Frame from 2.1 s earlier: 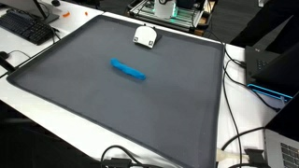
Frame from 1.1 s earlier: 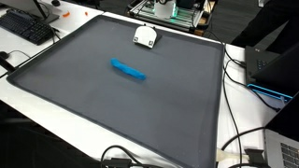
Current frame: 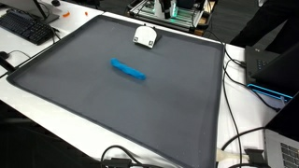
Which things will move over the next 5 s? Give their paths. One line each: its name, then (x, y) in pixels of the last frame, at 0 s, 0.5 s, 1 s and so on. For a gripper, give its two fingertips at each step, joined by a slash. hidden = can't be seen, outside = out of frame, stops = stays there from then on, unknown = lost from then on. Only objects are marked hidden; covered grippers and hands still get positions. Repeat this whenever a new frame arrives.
gripper: (164, 13)/(167, 19) (158, 18)/(158, 26) (155, 21)/(154, 30) (151, 25)/(149, 34) (149, 29)/(146, 37) (150, 31)/(145, 39) (148, 32)/(143, 39) (148, 33)/(143, 40) (147, 37)/(144, 41) stops

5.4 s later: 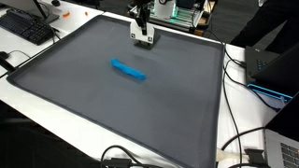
white dough scraper: (142, 32) (147, 22) (149, 15) (151, 18) (149, 25) (147, 33) (145, 41) (142, 50) (138, 61) (136, 69) (135, 71)
gripper: (145, 35)/(145, 35) (152, 24)/(152, 24) (154, 17)/(154, 17) (155, 20)/(156, 20) (153, 23)/(154, 23) (153, 23)/(154, 23) (151, 33)/(152, 33) (144, 48)/(145, 48) (140, 58)/(141, 58) (139, 64)/(140, 65) (138, 67)/(139, 67)

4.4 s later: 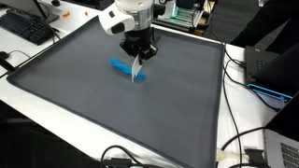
white dough scraper: (136, 68) (135, 71) (135, 73) (134, 74) (137, 75) (140, 75) (143, 74) (138, 69) (132, 65) (130, 66) (130, 68)
gripper: (139, 63)/(140, 64) (138, 67)/(139, 67) (138, 69)/(139, 69) (138, 70)/(138, 70) (138, 70)/(139, 70) (142, 70)/(143, 70) (147, 70)/(147, 70) (142, 65)/(143, 65) (135, 61)/(136, 61) (134, 61)/(135, 62) (133, 62)/(134, 63)

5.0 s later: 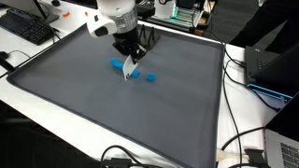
white dough scraper: (130, 68) (131, 69) (131, 69) (131, 70) (132, 70) (133, 71) (135, 71) (136, 72) (132, 70) (126, 66) (123, 65)
gripper: (133, 62)/(134, 63) (134, 63)/(135, 64) (134, 65)/(135, 65) (135, 65)/(135, 66) (136, 66)/(136, 66) (137, 66)/(138, 66) (139, 67)/(139, 67) (140, 67)/(141, 67) (136, 65)/(137, 65) (128, 61)/(129, 61) (126, 60)/(127, 61)

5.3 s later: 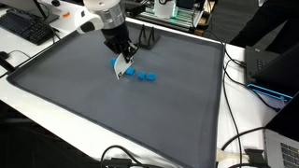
white dough scraper: (123, 65) (124, 67) (124, 68) (124, 69) (125, 70) (126, 70) (124, 68) (119, 64) (114, 60) (115, 62) (116, 63)
gripper: (126, 61)/(127, 62) (127, 62)/(128, 63) (127, 64)/(128, 64) (128, 65)/(129, 65) (129, 65)/(130, 65) (130, 65)/(131, 65) (130, 65)/(131, 65) (124, 60)/(125, 60) (117, 57)/(118, 57) (118, 57)/(118, 58) (119, 59)/(120, 59)

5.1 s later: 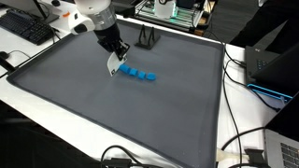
white dough scraper: (116, 63) (117, 64) (119, 65) (118, 58) (117, 50) (115, 42) (124, 39) (134, 36) (141, 35) stops
gripper: (120, 59)/(120, 59) (121, 60)/(121, 61) (123, 61)/(124, 61) (123, 61)/(123, 61) (119, 55)/(120, 55) (120, 41)/(121, 42) (132, 35)/(133, 36) (141, 34)/(141, 35) (146, 36)/(146, 37) (145, 36)/(145, 36) (144, 36)/(143, 37)

